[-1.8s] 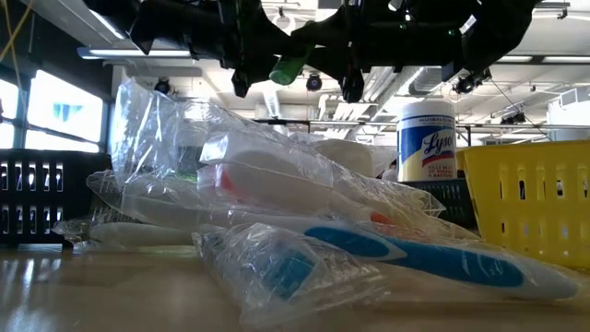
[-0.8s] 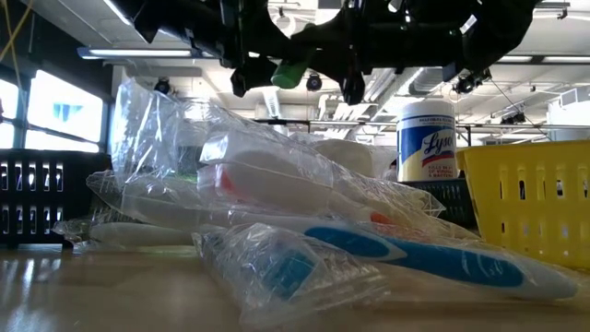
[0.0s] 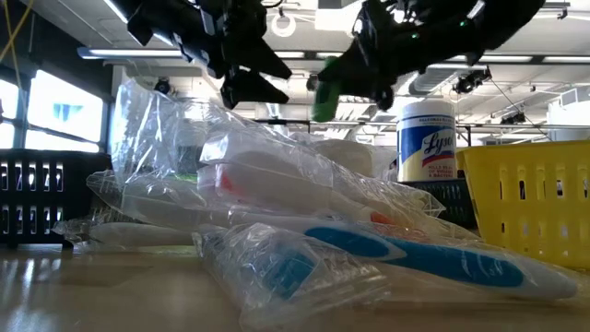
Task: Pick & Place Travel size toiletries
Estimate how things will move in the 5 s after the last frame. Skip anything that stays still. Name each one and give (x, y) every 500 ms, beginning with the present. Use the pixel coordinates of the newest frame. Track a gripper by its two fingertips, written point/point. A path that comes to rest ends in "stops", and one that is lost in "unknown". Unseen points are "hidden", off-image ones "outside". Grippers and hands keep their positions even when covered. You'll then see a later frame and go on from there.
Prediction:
small green bottle: (327, 89) (399, 103) (439, 149) (440, 160) hidden hidden hidden hidden hidden hidden hidden
robot's left gripper: (288, 101)/(291, 79) (287, 102)/(291, 79) (288, 102)/(292, 80) (288, 102)/(292, 80) (289, 101)/(293, 79) (294, 94)/(299, 72) (296, 88)/(301, 77) (277, 66)/(278, 65) (223, 73)/(223, 73) (195, 76)/(195, 76) (184, 59)/(184, 59)
robot's right gripper: (322, 77)/(325, 86) (390, 99)/(394, 105) (428, 145)/(433, 150) (434, 165)/(439, 169) (425, 145)/(432, 152) (376, 70)/(378, 78) (373, 76)/(373, 76) (374, 78)/(374, 78) (374, 78)/(374, 78) (374, 78)/(374, 78) (369, 61)/(369, 61)

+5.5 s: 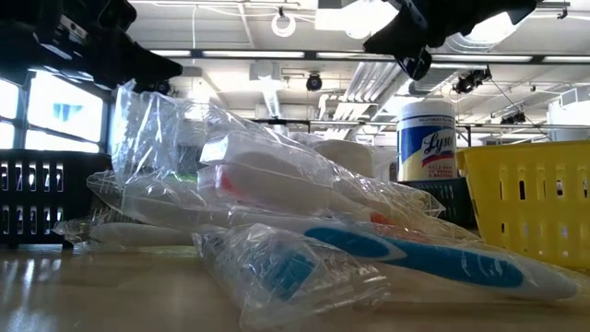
robot's left gripper: (182, 67)/(182, 67) (182, 71)/(182, 71) (180, 78)/(180, 78) stops
robot's right gripper: (366, 49)/(366, 49) (363, 45)/(363, 45) (363, 45)/(363, 45) (362, 25)/(362, 26) (362, 9)/(362, 9) (333, 26)/(333, 26) (322, 50)/(322, 50) (314, 36)/(314, 36) (327, 36)/(319, 52) (329, 16)/(316, 56) (340, 20)/(321, 57)

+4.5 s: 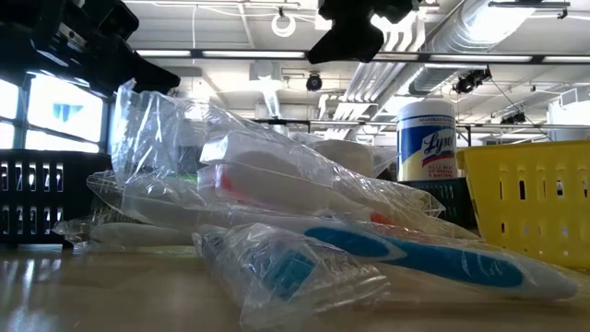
plastic-wrapped round white soap: (342, 160) (342, 160) (342, 160) (342, 160) (342, 160) (341, 160) (335, 160) (328, 156) (323, 145) (303, 49) (316, 11)
robot's left gripper: (180, 79)/(180, 79) (180, 79)/(179, 79) (179, 79)/(179, 79) (178, 84)/(178, 84) (177, 89)/(177, 89) (176, 92)/(176, 92) stops
robot's right gripper: (329, 16)/(316, 56) (340, 20)/(321, 57) (355, 72)/(336, 94) (361, 120)/(332, 135) (362, 149)/(334, 159) (358, 158)/(337, 164) (351, 159)/(341, 162) (348, 161)/(347, 162) (348, 145)/(348, 145) (349, 39)/(349, 39) outside

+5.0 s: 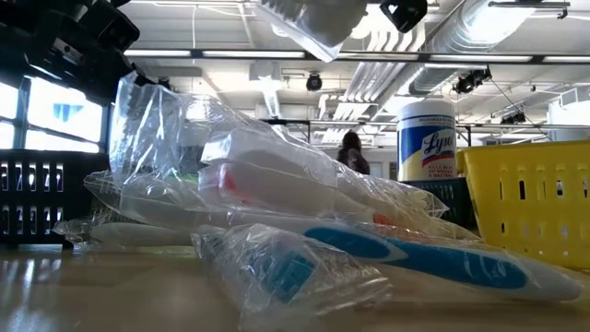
plastic-wrapped round white soap: (316, 11) (315, 26) (314, 41) (320, 52) (336, 67) (316, 95) hidden hidden hidden hidden hidden
robot's right gripper: outside (364, 12)/(364, 13) (346, 38)/(346, 39) (347, 42)/(347, 42) (377, 53)/(377, 53) (337, 86)/(337, 86) (325, 145)/(325, 145) (329, 165)/(329, 165) (327, 165)/(332, 164) (323, 130)/(332, 131) (331, 65)/(334, 72)

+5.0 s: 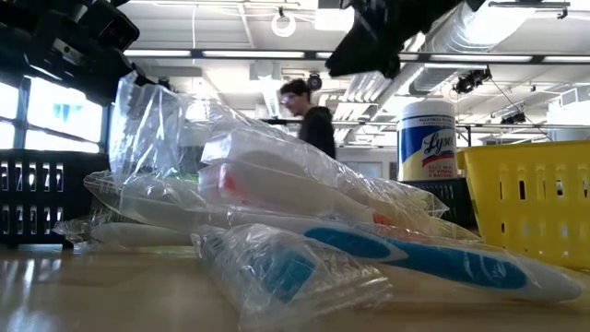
robot's left gripper: (174, 96)/(174, 96) (174, 96)/(174, 96) (174, 96)/(174, 96) (174, 95)/(174, 95) (172, 101)/(172, 101) (172, 102)/(172, 102) (172, 102)/(172, 102) (172, 102)/(172, 102) (175, 93)/(175, 93) (182, 73)/(182, 73) (189, 63)/(189, 63)
robot's right gripper: (331, 65)/(334, 72) (340, 33)/(341, 42) (353, 1)/(350, 17) (352, 8)/(352, 8) (360, 30)/(360, 30) (364, 0)/(364, 0) (351, 28)/(350, 28) (345, 44)/(345, 44) (347, 48)/(347, 48) (361, 44)/(361, 44) (390, 23)/(390, 23)

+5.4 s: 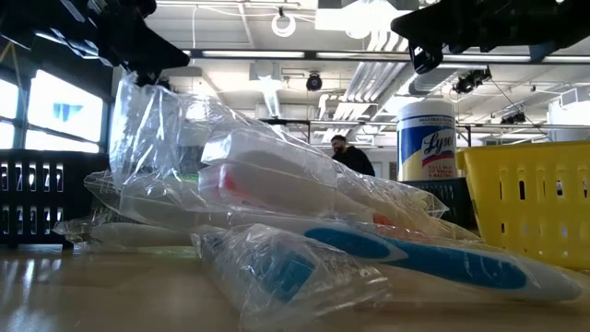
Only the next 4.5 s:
robot's left gripper: (190, 59)/(190, 59) (194, 67)/(194, 67) (193, 99)/(193, 99) (190, 89)/(190, 89) (191, 102)/(187, 91) (189, 113)/(182, 89) (177, 115)/(176, 79) (172, 121)/(167, 80) (180, 123)/(180, 89) (178, 119)/(184, 76)
robot's right gripper: (391, 26)/(391, 26) (392, 27)/(392, 27) (391, 27)/(391, 27) (391, 28)/(391, 28) (391, 29)/(391, 29) (392, 29)/(392, 29) (392, 29)/(392, 29) (391, 29)/(391, 29) (388, 34)/(388, 34) (386, 38)/(386, 38)

